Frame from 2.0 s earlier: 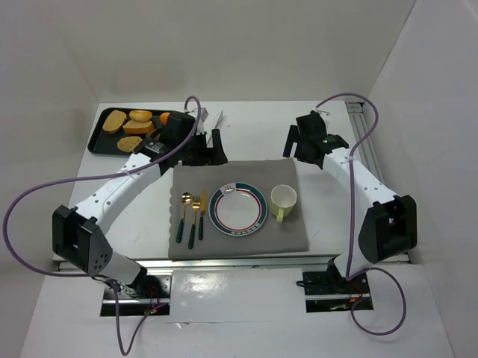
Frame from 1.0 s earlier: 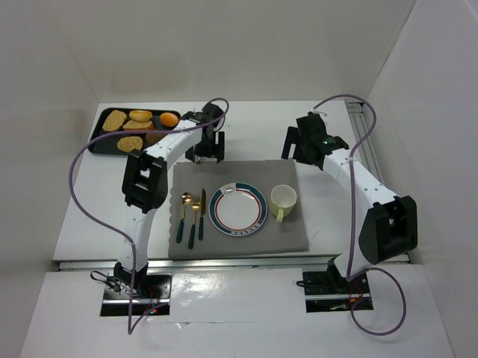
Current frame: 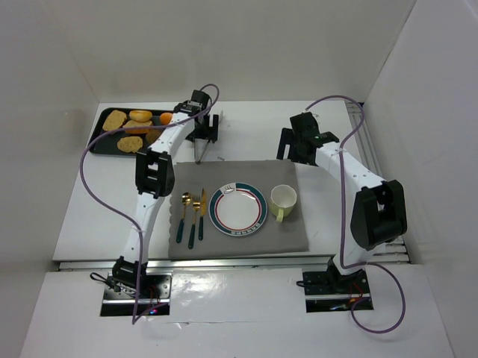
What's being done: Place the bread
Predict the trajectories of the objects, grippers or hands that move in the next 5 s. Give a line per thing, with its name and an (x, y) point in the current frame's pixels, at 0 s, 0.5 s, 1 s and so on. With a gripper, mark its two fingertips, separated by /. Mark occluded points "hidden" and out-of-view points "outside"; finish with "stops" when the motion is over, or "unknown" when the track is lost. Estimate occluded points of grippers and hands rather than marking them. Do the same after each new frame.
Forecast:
metal tongs: (205, 135) (195, 131) (148, 106) (106, 134) (104, 134) (103, 136) (108, 139) (108, 138) (111, 134) (114, 134) (166, 160)
large light bread slice: (114, 121) (114, 121) hidden (114, 121) (114, 121) (114, 121) (114, 121) (115, 120) (113, 118) (119, 112) (198, 131)
robot's left gripper: (193, 141)/(213, 142) (199, 136)/(202, 136) (142, 107)/(149, 105) (108, 141)/(115, 133) (105, 142)/(111, 132) (107, 149)/(112, 138) (110, 148)/(114, 138) (112, 144)/(116, 135) (114, 138)/(115, 135) (111, 132)/(113, 129) (167, 156)/(171, 155)
robot's right gripper: (283, 157)/(307, 162) (281, 159)/(305, 163) (278, 157)/(302, 162) (273, 155)/(296, 160) (272, 155)/(295, 160) (270, 157)/(293, 162) (269, 152)/(291, 157) (268, 150)/(291, 155) (267, 151)/(290, 156) (267, 153)/(289, 158) (274, 148)/(298, 152)

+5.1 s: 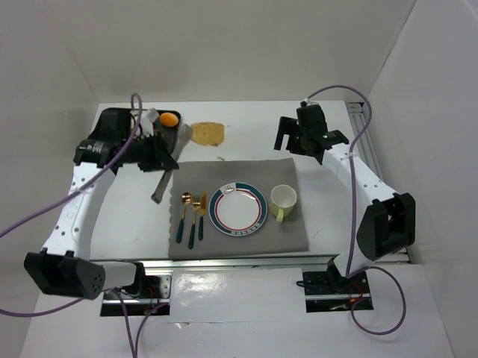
metal tongs: (173, 163) (203, 213) (212, 207) (168, 157) (148, 147) (147, 140) (148, 140) (160, 152) (194, 198) (204, 214) (200, 193)
large light bread slice: (207, 133) (247, 200) (246, 210) stops
dark brown bread piece: hidden (155, 137) (155, 137) hidden (155, 137) (156, 137) (157, 137) (169, 141) (212, 182) (222, 203) (220, 201)
robot's left gripper: (174, 167)/(178, 166) (204, 218)/(207, 218) (204, 213)/(216, 214) (162, 164)/(176, 160) (139, 156)/(151, 146) (143, 150)/(154, 140) (149, 150)/(155, 143) (158, 155)/(167, 149) (189, 201)/(199, 201) (196, 219)/(212, 219) (188, 197)/(207, 197)

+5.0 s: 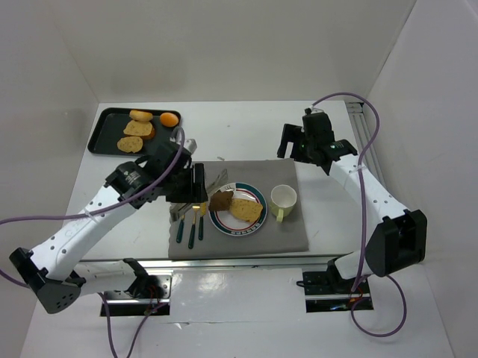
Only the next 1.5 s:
metal tongs: (200, 195) (192, 137) (202, 131) (208, 139)
robot's left gripper: (188, 197)/(207, 197) (183, 140)/(200, 140) (198, 125)/(214, 125) (192, 135)/(213, 135)

